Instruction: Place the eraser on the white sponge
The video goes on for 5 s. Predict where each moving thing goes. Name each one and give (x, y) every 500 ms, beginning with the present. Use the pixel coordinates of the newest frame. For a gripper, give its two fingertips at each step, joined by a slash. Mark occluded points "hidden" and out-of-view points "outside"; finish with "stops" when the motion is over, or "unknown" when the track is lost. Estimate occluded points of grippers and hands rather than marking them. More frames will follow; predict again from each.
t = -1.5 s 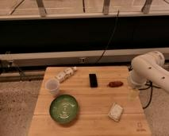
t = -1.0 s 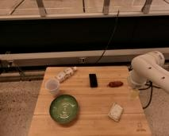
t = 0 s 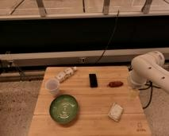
robot's right gripper: (130, 98)/(125, 79) (122, 93)/(117, 75) (119, 91)/(112, 74) (116, 90)/(109, 73) (112, 88)/(104, 72) (108, 87)/(100, 72) (105, 85)/(96, 72) (104, 85)/(94, 72) (103, 85)/(93, 73) (102, 86)/(91, 74) (100, 85)/(89, 75)

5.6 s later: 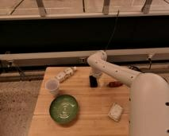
robot's right gripper: (100, 84)/(89, 74) (99, 84)/(88, 75) (98, 84)/(87, 75) (98, 84)/(86, 75) (98, 84)/(86, 75) (97, 84)/(86, 76) (97, 85)/(86, 76) (97, 85)/(86, 76) (96, 85)/(86, 77) (95, 84)/(88, 78) (93, 82)/(90, 80)

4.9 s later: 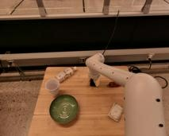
black eraser: (93, 80) (94, 80) (95, 80) (95, 81) (96, 82) (97, 82) (99, 83) (100, 84) (100, 84) (101, 85) (102, 85)
robot's right gripper: (93, 82)/(90, 80) (93, 82)/(92, 81) (94, 82)/(92, 81) (95, 83)/(93, 82) (95, 83)/(94, 82) (96, 84)/(95, 83) (97, 84)/(96, 83) (98, 84)/(97, 84) (98, 85)/(97, 84) (99, 85)/(98, 84) (99, 85)/(99, 85)

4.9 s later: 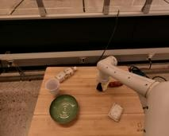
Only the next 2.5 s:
black eraser: (101, 85) (102, 85) (104, 87) (107, 89) (111, 92) (116, 98)
robot's right gripper: (99, 85)/(98, 85) (100, 86)/(99, 85) (102, 87)/(101, 86) (106, 89)/(105, 89) (110, 93)/(109, 92) (113, 97)/(112, 96)

